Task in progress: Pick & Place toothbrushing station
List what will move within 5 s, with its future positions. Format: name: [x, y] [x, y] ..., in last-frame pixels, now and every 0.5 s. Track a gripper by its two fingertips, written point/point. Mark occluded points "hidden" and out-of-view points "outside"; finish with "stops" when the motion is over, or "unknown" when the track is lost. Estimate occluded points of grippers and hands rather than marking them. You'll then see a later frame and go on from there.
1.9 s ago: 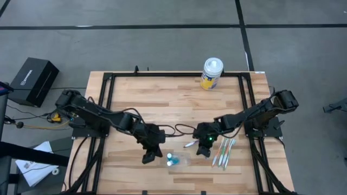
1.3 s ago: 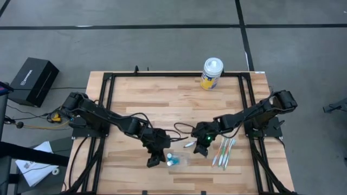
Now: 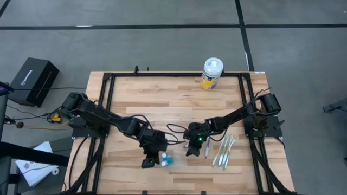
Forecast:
clear plastic holder with teal tubes: [173, 161] [173, 161] [173, 161] [173, 161] [173, 161] [173, 160] [173, 158] [172, 151] [170, 144] [169, 140] [169, 139]
robot's left gripper: [159, 164]/[159, 164] [162, 164]/[162, 164] [164, 165]/[164, 165] [164, 164]/[164, 164] [163, 164]/[163, 164] [162, 167]/[162, 167] [166, 162]/[166, 162] [169, 156]/[169, 156] [172, 149]/[172, 149] [176, 141]/[176, 141] [177, 139]/[177, 139]

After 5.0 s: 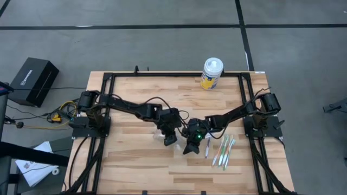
blue and white toothbrush: [200, 139] [200, 139] [200, 139] [200, 139] [200, 139] [200, 139] [200, 138] [201, 137] [202, 137] [192, 116] [182, 122]
robot's left gripper: [177, 139]/[177, 139] [178, 128]/[178, 128] [174, 108]/[174, 108] [146, 88]/[146, 88] [135, 83]/[137, 88] [138, 82]/[140, 86] [141, 80]/[143, 83] [143, 81]/[145, 83] [143, 80]/[145, 83] [144, 75]/[145, 78] [144, 71]/[145, 75]
robot's right gripper: [184, 155]/[184, 155] [180, 152]/[180, 152] [179, 139]/[179, 139] [206, 125]/[206, 125] [203, 134]/[207, 136] [206, 132]/[211, 134] [211, 132]/[217, 134] [208, 132]/[209, 132] [205, 115]/[205, 115] [197, 88]/[197, 88] [180, 111]/[180, 111]

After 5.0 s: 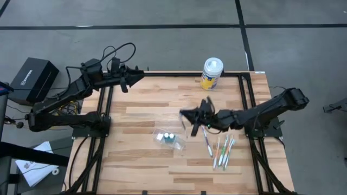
blue and white toothbrush: [182, 122] [176, 134] [172, 134] [174, 135] [176, 134] stops
robot's left gripper: [144, 71]/[145, 75] [144, 71]/[145, 75] [145, 75]/[146, 79] [145, 75]/[146, 79] [145, 75]/[146, 79] [145, 75]/[146, 79] [146, 75]/[146, 79] [154, 79]/[155, 83] [159, 83]/[160, 87] stops
robot's right gripper: [180, 111]/[180, 111] [172, 123]/[172, 123] [168, 122]/[168, 122] [170, 128]/[170, 128] [169, 134]/[170, 130] [187, 122]/[188, 116] [212, 130]/[216, 129] [213, 139]/[217, 139] [215, 144]/[221, 145] [216, 146]/[221, 146] [215, 141]/[215, 141]

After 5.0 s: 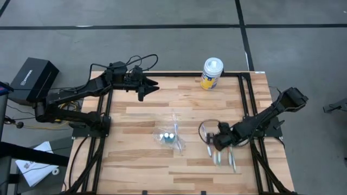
orange and white toothbrush: [215, 149] [208, 129] [195, 111] [183, 127] [178, 137] [178, 140] stops
green and white toothbrush: [219, 150] [217, 144] stops
robot's right gripper: [215, 141]/[215, 141] [210, 116]/[210, 116] [198, 106]/[198, 106] [181, 127]/[181, 127] [178, 136]/[178, 136] [178, 137]/[179, 136] [178, 138]/[180, 134] [187, 122]/[188, 119] [206, 123]/[209, 123] [210, 131]/[214, 131] [211, 135]/[217, 135]

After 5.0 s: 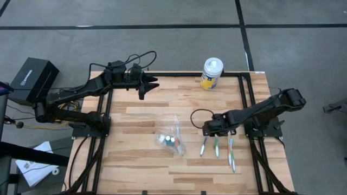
purple and white toothbrush: [205, 141] [205, 141] [203, 140] [195, 139] stops
green and white toothbrush: [216, 142] [217, 142] [210, 138] [198, 119] [193, 111] [183, 129] [181, 140] [179, 145] [178, 145] stops
robot's right gripper: [211, 135]/[217, 135] [213, 137]/[218, 137] [208, 134]/[208, 134] [200, 108]/[200, 108] [193, 107]/[193, 107] [183, 129]/[183, 129] [182, 139]/[182, 139] [179, 147]/[179, 147] [178, 150]/[179, 148] [186, 148]/[187, 142] [201, 136]/[204, 133]

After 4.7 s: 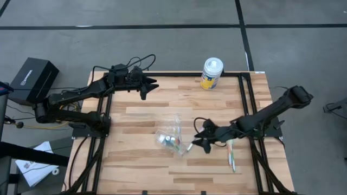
purple and white toothbrush: [195, 139] [195, 139] [195, 139] [195, 139] [195, 139] [195, 139] [195, 138] [194, 135] [188, 120] [182, 99] [178, 94]
robot's left gripper: [157, 81]/[159, 85] [164, 92]/[165, 96] [166, 99]/[168, 103] [166, 98]/[167, 101] [164, 95]/[166, 98] [165, 96]/[166, 99] [164, 96]/[166, 100] [164, 97]/[165, 100] [164, 97]/[165, 100] [165, 96]/[166, 99] [166, 86]/[166, 90]
robot's right gripper: [192, 143]/[195, 137] [200, 131]/[205, 129] [199, 126]/[205, 127] [193, 131]/[200, 133] [195, 132]/[201, 134] [196, 128]/[199, 129] [197, 130]/[204, 132] [198, 129]/[199, 130] [192, 112]/[192, 112] [186, 91]/[186, 91] [180, 86]/[180, 86]

